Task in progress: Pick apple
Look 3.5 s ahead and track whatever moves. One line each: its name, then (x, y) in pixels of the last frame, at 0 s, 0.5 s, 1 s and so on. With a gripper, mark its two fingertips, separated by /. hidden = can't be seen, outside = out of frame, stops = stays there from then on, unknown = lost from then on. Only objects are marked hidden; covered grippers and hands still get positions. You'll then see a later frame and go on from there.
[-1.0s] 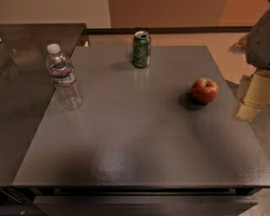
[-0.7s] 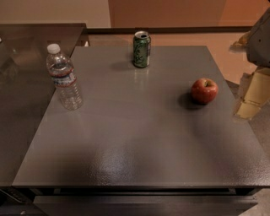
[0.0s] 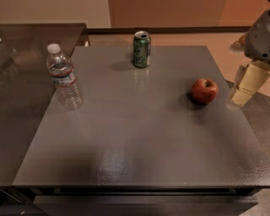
red apple: (204, 91) (204, 91) (204, 91) (204, 91) (204, 91) (204, 91) (203, 90) (201, 76)
robot gripper: (232, 106)/(232, 49) (227, 103)/(231, 51) (223, 100)/(229, 55) (216, 104)/(221, 62) (211, 107)/(213, 67) (204, 105)/(205, 78) (201, 103)/(202, 81) (198, 90)/(200, 67)

